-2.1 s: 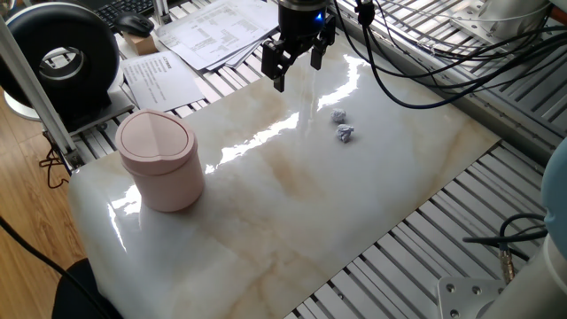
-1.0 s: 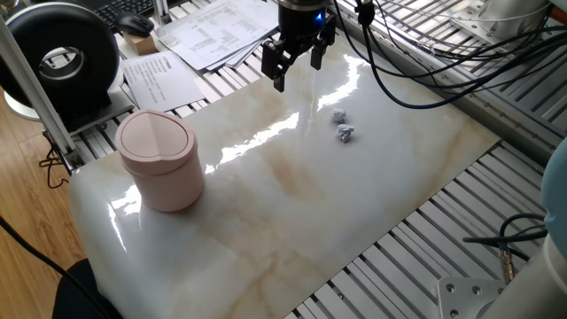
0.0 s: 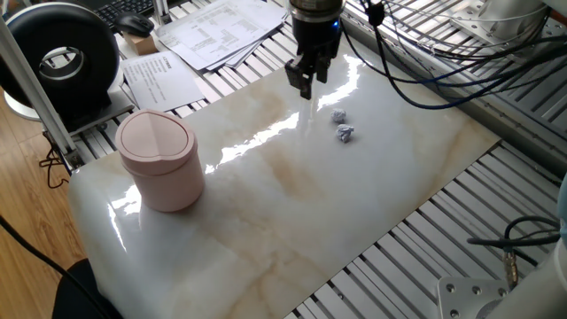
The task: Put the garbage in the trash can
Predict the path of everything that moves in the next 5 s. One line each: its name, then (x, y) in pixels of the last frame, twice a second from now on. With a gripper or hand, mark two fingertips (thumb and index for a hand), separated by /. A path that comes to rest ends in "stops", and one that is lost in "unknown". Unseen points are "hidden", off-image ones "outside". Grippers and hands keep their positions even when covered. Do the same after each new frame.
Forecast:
crumpled paper ball: (345, 133) (345, 133) (345, 133) (345, 133) (345, 133) (344, 133) (343, 132) (342, 132) (290, 151) (290, 151) (276, 155)
human hand: outside outside (78, 298)/(97, 280) (120, 264)/(129, 258) (125, 259)/(135, 252) (166, 230)/(181, 220) (269, 162)/(290, 153) (311, 136)/(334, 129) (277, 149)/(299, 149) (278, 150)/(299, 150) (265, 153)/(284, 153)
gripper: (305, 97)/(321, 82) (322, 100)/(336, 85) (328, 100)/(339, 86) (325, 107)/(337, 90) (328, 112)/(339, 96) (343, 118)/(353, 104) (351, 129)/(361, 114) (349, 132)/(360, 118) (335, 135)/(346, 122) (321, 137)/(332, 124) (305, 143)/(311, 136)

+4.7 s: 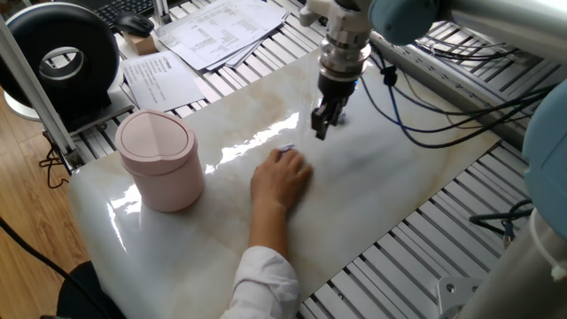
crumpled paper ball: (286, 152) (269, 157) (262, 159) (263, 178) (264, 198) (251, 218) (246, 225) (248, 226) (249, 226) (252, 223) (257, 214)
human hand: (275, 151)/(294, 151) (258, 155)/(276, 154) (252, 157)/(269, 157) (251, 179)/(272, 178) (251, 201)/(274, 199) (239, 224)/(262, 220) (233, 234)/(257, 229) (211, 252)/(232, 246) outside outside outside
gripper: (316, 139)/(327, 126) (306, 144)/(312, 137) (305, 149)/(310, 143) (282, 151)/(288, 144) (271, 160)/(280, 150) (258, 181)/(270, 171) (258, 199)/(271, 189) (253, 203)/(266, 192) (242, 221)/(258, 210) (252, 224)/(253, 223) (261, 211)/(261, 210)

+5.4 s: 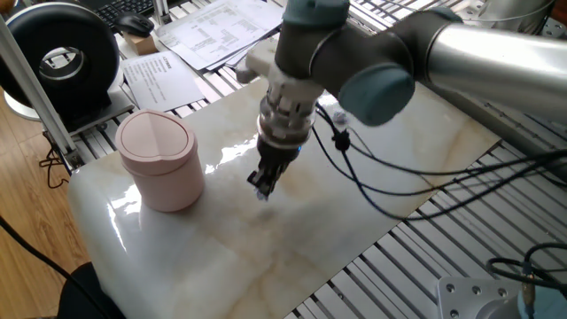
crumpled paper ball: (262, 192) (261, 181) (260, 169) (251, 165) (236, 150) (223, 135) (221, 130) (217, 125) (196, 128) (184, 130) (175, 132)
gripper: (266, 191)/(266, 191) (265, 180)/(266, 179) (265, 169)/(265, 168) (254, 163)/(255, 163) (241, 150)/(242, 149) (225, 132)/(226, 131) (224, 129)/(225, 128) (221, 123)/(222, 122) (200, 126)/(201, 125) (176, 131)/(177, 131) (165, 140)/(189, 117)

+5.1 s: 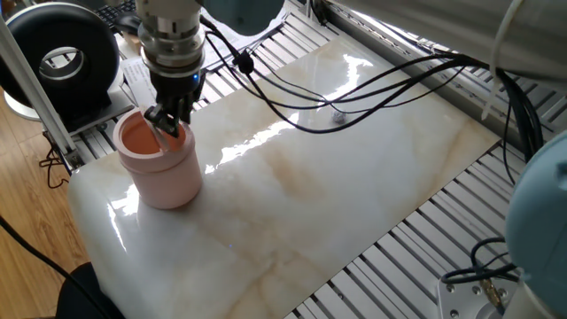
gripper: (168, 140)/(191, 115) (176, 136)/(196, 110) (204, 123)/(205, 123) (208, 130)/(209, 130) (229, 123)/(229, 122) (253, 124)/(253, 123) (275, 118)/(276, 117) (302, 112)/(312, 93) (310, 106)/(319, 83) (311, 109)/(319, 89) (325, 114)/(332, 96)

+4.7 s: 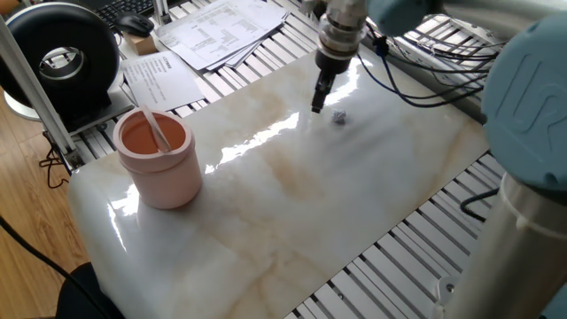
crumpled paper ball: (338, 116) (338, 116) (339, 116) (339, 115) (336, 109) (313, 94) (285, 92) (258, 90) (237, 96) (199, 105) (177, 118)
gripper: (314, 111)/(321, 91) (327, 115)/(334, 97) (334, 120)/(339, 105) (335, 118)/(337, 114) (332, 110)/(332, 109) (309, 95)/(309, 95) (299, 90)/(299, 89) (259, 92)/(259, 91) (234, 98)/(235, 98) (204, 104)/(205, 104) (172, 122)/(173, 121)

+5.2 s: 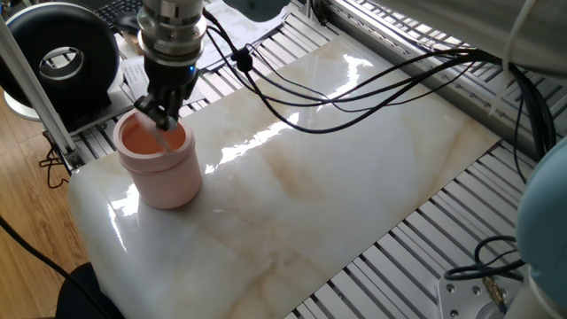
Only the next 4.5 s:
gripper: (157, 133)/(178, 115) (156, 134)/(177, 111) (147, 134)/(168, 110) (135, 137)/(157, 114) (131, 139)/(153, 115) (127, 136)/(150, 113) (122, 137)/(147, 112) (126, 138)/(149, 112) (132, 133)/(154, 107) (185, 106)/(185, 105)

